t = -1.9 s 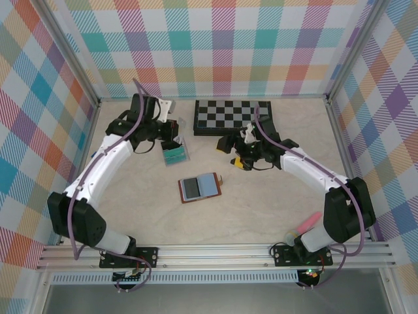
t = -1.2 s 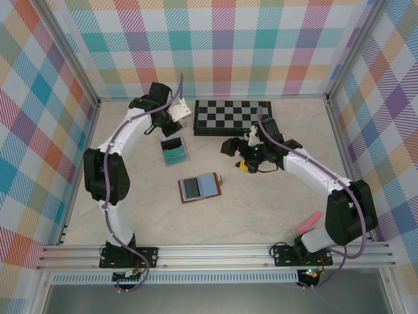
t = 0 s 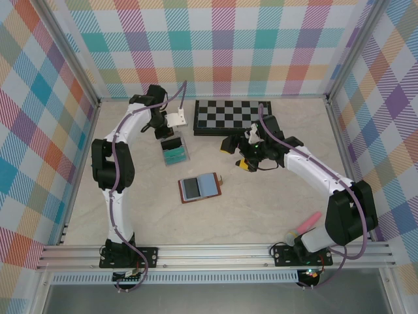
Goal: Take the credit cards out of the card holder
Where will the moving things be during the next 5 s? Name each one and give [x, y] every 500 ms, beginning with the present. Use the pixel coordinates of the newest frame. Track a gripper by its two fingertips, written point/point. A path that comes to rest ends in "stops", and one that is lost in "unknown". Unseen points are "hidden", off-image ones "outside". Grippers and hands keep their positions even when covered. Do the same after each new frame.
robot's left gripper: [170, 134]/[170, 134] [169, 127]/[171, 133] [163, 118]/[174, 124] [162, 159]/[173, 155] [172, 186]/[179, 180] [183, 189]/[186, 187] [184, 190]/[185, 189] [184, 190]/[185, 189] [183, 191]/[184, 189] [182, 192]/[184, 190] [187, 186]/[187, 186]
robot's right gripper: [221, 150]/[236, 163] [221, 152]/[237, 164] [203, 181]/[217, 184] [196, 185]/[203, 186] [196, 184]/[200, 184] [197, 185]/[200, 185] [197, 186]/[200, 186] [197, 186]/[199, 186] [199, 186]/[199, 186] stops

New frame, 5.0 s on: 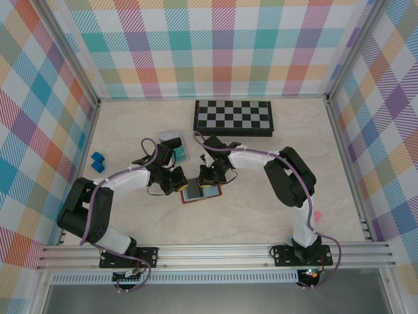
black credit card: [195, 187] [196, 187] [197, 186] [197, 186] [201, 179] [208, 166] [206, 157] [204, 148] [201, 143] [186, 150] [177, 143]
robot's left gripper: [187, 186]/[187, 186] [188, 188]/[188, 188] [188, 188]/[188, 188] [188, 188]/[188, 188] [187, 188]/[187, 188] [181, 176]/[190, 169] [189, 160]/[198, 148] [198, 142]/[200, 136] [199, 140]/[199, 140] [181, 149]/[181, 149] [176, 142]/[176, 142]
robot's right gripper: [201, 186]/[202, 186] [202, 185]/[203, 185] [199, 186]/[204, 186] [199, 185]/[201, 186] [207, 182]/[208, 182] [212, 164]/[212, 164] [209, 145]/[209, 145] [207, 141]/[207, 141] [207, 141]/[207, 141] [212, 145]/[225, 154] [224, 151]/[240, 161]

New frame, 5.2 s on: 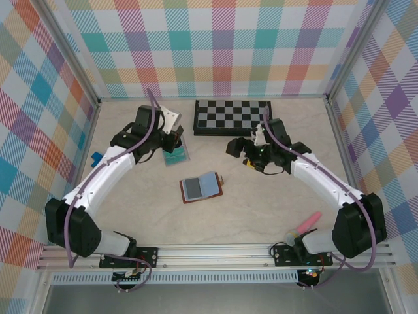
black credit card: [178, 136] [171, 133] [172, 137] [172, 141] stops
robot's left gripper: [175, 136]/[175, 136] [168, 129]/[168, 129] [171, 137]/[171, 137] [172, 139]/[172, 139] [171, 137]/[172, 140] [170, 126]/[173, 131] [142, 121]/[153, 122] [128, 155]/[147, 145] [136, 169]/[155, 157] [157, 179]/[168, 169] [176, 188]/[182, 183]
robot's right gripper: [227, 152]/[243, 162] [228, 154]/[244, 164] [227, 156]/[243, 167] [225, 157]/[241, 168] [225, 157]/[241, 169] [221, 158]/[238, 167] [199, 178]/[218, 176] [193, 188]/[210, 183] [196, 192]/[212, 186] [199, 191]/[213, 187] [200, 191]/[213, 187]

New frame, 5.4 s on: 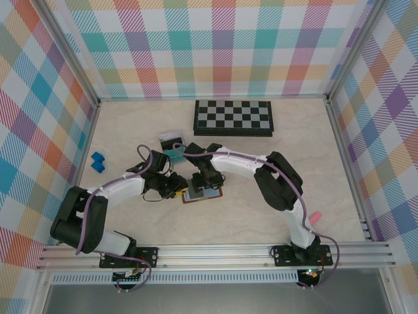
brown card holder: [201, 188] [201, 188] [201, 188] [201, 188] [200, 189] [196, 190] [193, 190] stops
robot's left gripper: [184, 191]/[188, 188] [186, 191]/[189, 188] [187, 190]/[190, 188] [187, 190]/[191, 187] [190, 189]/[191, 188] [184, 187]/[185, 187] [191, 185]/[198, 179] [193, 185]/[202, 176] [191, 173]/[201, 162] [178, 180]/[193, 166] [182, 182]/[192, 174]
robot's right gripper: [200, 191]/[212, 187] [200, 191]/[212, 187] [201, 191]/[212, 187] [201, 190]/[212, 187] [201, 189]/[212, 187] [203, 175]/[217, 175] [209, 173]/[224, 173] [215, 169]/[229, 171] [215, 177]/[229, 178] [210, 182]/[220, 183] [200, 177]/[204, 177]

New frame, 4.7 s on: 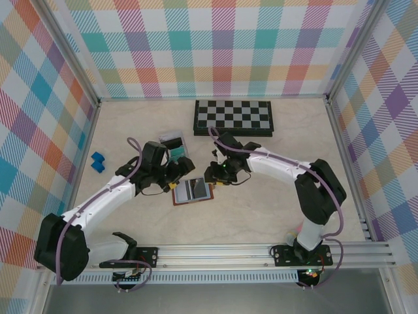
black credit card: [198, 188] [198, 188] [198, 188] [198, 188] [198, 188] [197, 188] [194, 188] [186, 180] [185, 170] [192, 158] [190, 152]
robot's left gripper: [179, 181]/[193, 169] [184, 183]/[191, 178] [187, 184]/[191, 181] [189, 186]/[192, 183] [191, 184]/[194, 181] [192, 184]/[193, 182] [188, 183]/[188, 182] [177, 178]/[177, 178] [182, 163]/[182, 163] [187, 149]/[187, 149] [183, 145]/[183, 144]
robot's right gripper: [206, 182]/[213, 183] [201, 179]/[203, 180] [204, 185]/[206, 185] [204, 186]/[206, 186] [204, 186]/[206, 186] [204, 186]/[206, 186] [204, 187]/[206, 187] [198, 177]/[202, 178] [192, 160]/[200, 165] [189, 153]/[193, 158] [194, 153]/[194, 154]

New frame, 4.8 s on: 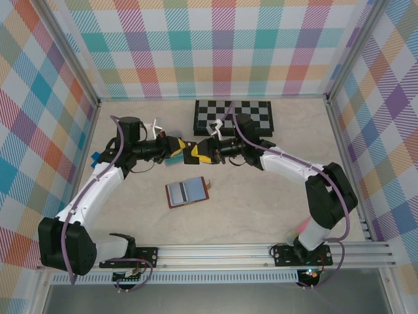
black credit card: [191, 153] [189, 150] [179, 148] [168, 145] [164, 131] [172, 143] stops
robot's left gripper: [184, 146]/[184, 146] [184, 147]/[185, 145] [183, 147]/[183, 147] [166, 140]/[166, 140] [165, 126]/[165, 126] [171, 138]/[171, 138] [173, 140]/[173, 140] [176, 138]/[176, 138] [176, 140]/[176, 140] [175, 131]/[178, 138] [162, 123]/[171, 127]
robot's right gripper: [192, 153]/[195, 157] [193, 151]/[194, 152] [193, 149]/[198, 155] [209, 152]/[225, 160] [214, 157]/[232, 163] [214, 158]/[233, 165] [214, 159]/[232, 166] [213, 160]/[232, 167] [213, 160]/[231, 167] [213, 160]/[231, 168] [207, 173]/[228, 176]

